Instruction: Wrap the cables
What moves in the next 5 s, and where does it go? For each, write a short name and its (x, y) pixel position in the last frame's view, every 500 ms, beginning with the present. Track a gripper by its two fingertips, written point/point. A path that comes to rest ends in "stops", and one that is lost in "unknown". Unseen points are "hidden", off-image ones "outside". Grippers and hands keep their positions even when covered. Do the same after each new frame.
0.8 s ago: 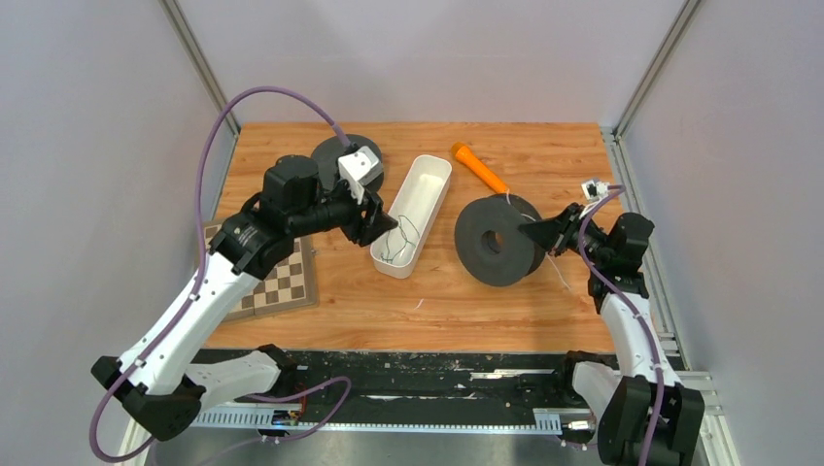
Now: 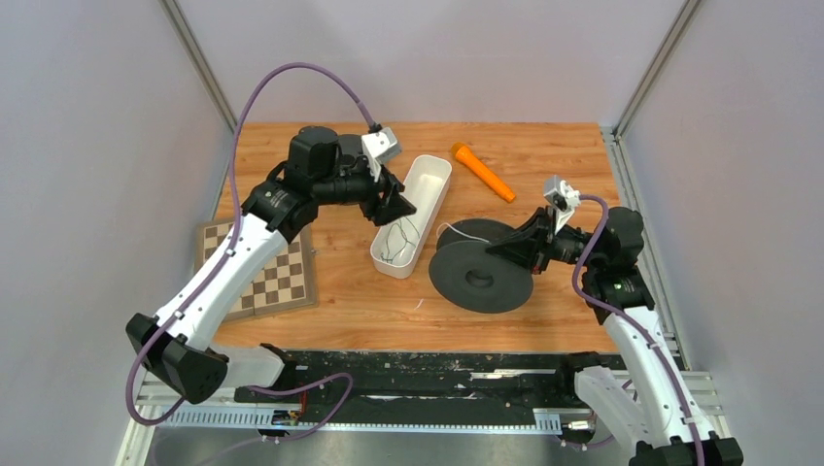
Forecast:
dark grey spool: (482, 266) (476, 266) (470, 265) (464, 265) (458, 264) (452, 263) (446, 263) (440, 262) (434, 262) (428, 261) (422, 260)
thin white cable: (465, 236) (457, 237) (449, 238) (441, 240) (433, 241) (425, 243) (417, 244) (409, 246) (402, 247) (394, 249) (386, 250)
robot's left gripper: (405, 190)/(416, 209) (430, 214)/(434, 235) (436, 243)/(436, 263) (432, 258)/(431, 276) (426, 251)/(426, 271) (419, 264)/(420, 274) (417, 270)/(418, 273) (418, 267)/(418, 282) (414, 260)/(415, 275) (413, 271)/(413, 272) (403, 274)/(403, 274)
robot's right gripper: (485, 247)/(486, 246) (461, 267)/(461, 266) (454, 267)/(454, 266) (451, 266)/(451, 265) (450, 272)/(450, 271) (449, 270)/(449, 269) (446, 270)/(446, 269) (445, 269)/(444, 268) (443, 271)/(443, 270) (438, 270)/(438, 269) (436, 264)/(435, 243)

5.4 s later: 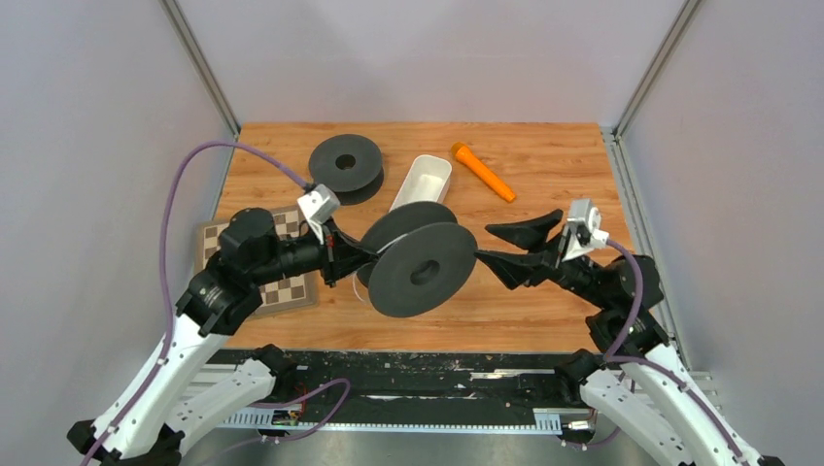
dark grey spool: (417, 260) (414, 254) (410, 247) (406, 241) (403, 234) (399, 228) (396, 221) (392, 215) (388, 208) (385, 202) (381, 195)
robot's left gripper: (379, 254)/(379, 254) (365, 237)/(365, 237) (365, 237)/(365, 237) (365, 238)/(365, 238) (366, 238)/(366, 238) (366, 229)/(366, 229) (365, 216)/(365, 216) (354, 213)/(354, 213) stops
robot's right gripper: (474, 248)/(483, 225) (466, 249)/(473, 236) (471, 237)/(479, 220) (459, 227)/(462, 219) (453, 236)/(453, 235) (447, 230)/(447, 229) (427, 205)/(427, 205) (426, 201)/(427, 201) (424, 218)/(431, 214) (399, 260)/(416, 238) (443, 183)/(455, 178)

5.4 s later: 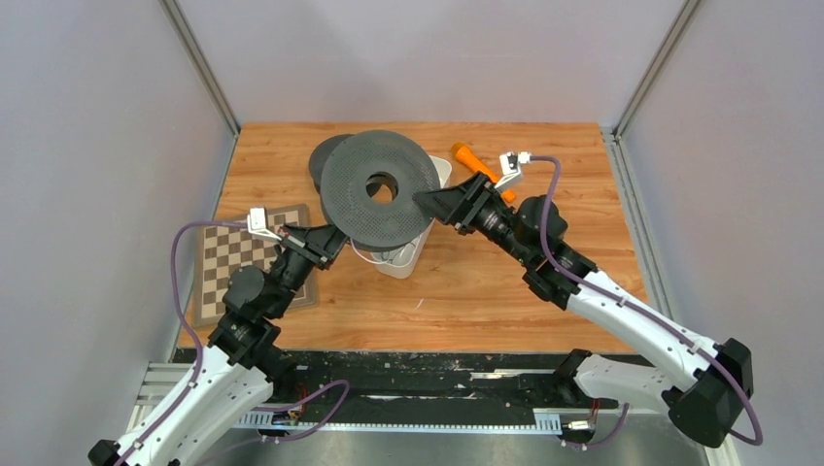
dark grey spool: (379, 191) (379, 193) (380, 195) (381, 197) (382, 200) (383, 202) (384, 204) (384, 206) (385, 209) stops
thin white cable: (384, 255) (385, 255) (387, 255) (389, 255) (391, 255) (393, 255) (394, 255) (396, 255) stops
robot's left gripper: (354, 219)/(354, 219) (357, 229)/(357, 229) (352, 239)/(353, 234) (350, 235)/(352, 231) (344, 230)/(344, 229) (351, 231)/(351, 231) stops
robot's right gripper: (417, 194)/(427, 200) (416, 203)/(416, 204) (424, 202)/(424, 202) (423, 208)/(423, 209) (420, 214)/(420, 215) (426, 218)/(430, 225) (442, 250)/(452, 241) (390, 300)/(400, 282) (388, 277)/(392, 272) (383, 285)/(391, 274) (386, 278)/(387, 277)

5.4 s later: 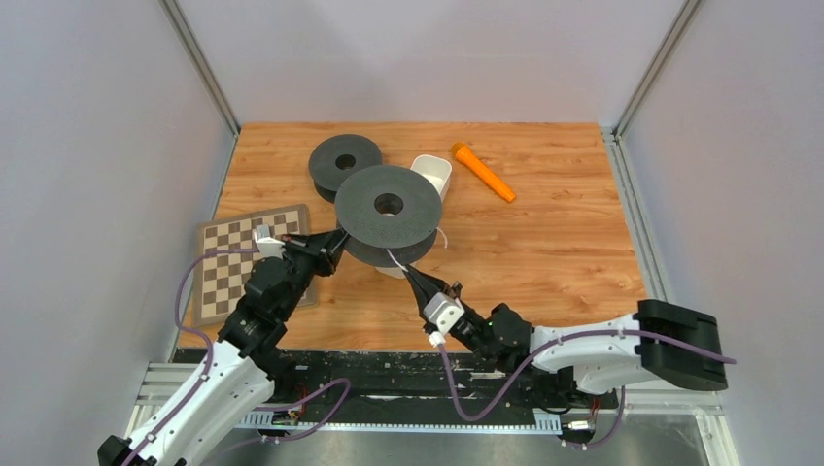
dark grey spool: (388, 215) (389, 218) (391, 220) (393, 223) (395, 226) (397, 229) (399, 232) (401, 234) (403, 237) (405, 240) (407, 243)
robot's left gripper: (348, 227)/(348, 227) (353, 233)/(353, 233) (353, 237)/(353, 237) (361, 244)/(361, 244) (364, 248)/(364, 248) (366, 250)/(366, 250) (362, 245)/(362, 245) (359, 238)/(359, 238) (352, 235)/(352, 235) (356, 238)/(356, 238) (364, 242)/(364, 242)
robot's right gripper: (404, 268)/(405, 267) (416, 267)/(417, 266) (423, 262)/(423, 261) (428, 260)/(428, 259) (428, 267)/(428, 266) (431, 261)/(432, 259) (436, 277)/(439, 263) (440, 298)/(446, 275) (467, 256)/(480, 245) (471, 223)/(481, 219) (463, 242)/(466, 236)

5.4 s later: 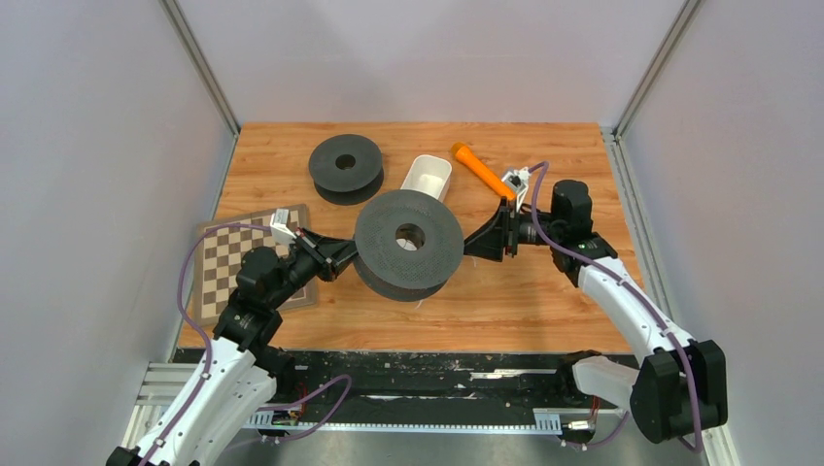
dark grey spool: (408, 245) (405, 241) (403, 237) (400, 233) (397, 229) (395, 225) stops
robot's left gripper: (364, 240)/(364, 240) (364, 240)/(364, 240) (364, 239)/(364, 239) (357, 235)/(357, 235) (354, 231)/(354, 231) (350, 229)/(350, 229) (346, 230)/(346, 230) (346, 230)/(346, 230) (347, 228)/(347, 228) (355, 232)/(355, 232) (355, 231)/(355, 231)
robot's right gripper: (462, 248)/(465, 241) (462, 250)/(465, 244) (462, 256)/(462, 256) (442, 256)/(442, 256) (421, 245)/(421, 245) (417, 240)/(418, 240) (415, 241)/(417, 243) (427, 243)/(432, 247) (453, 240)/(463, 242) (457, 232)/(466, 229) (442, 247)/(450, 244)

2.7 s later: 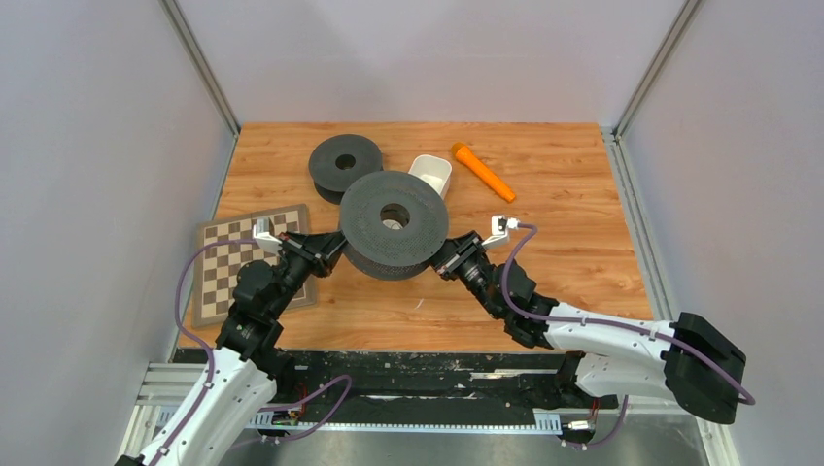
robot's right gripper: (415, 239)/(415, 239) (417, 242)/(419, 244) (433, 242)/(439, 246) (453, 231)/(469, 230) (451, 240)/(459, 237) (441, 247)/(448, 245) (443, 240)/(452, 238) (443, 237)/(452, 237) (422, 252)/(431, 252) stops

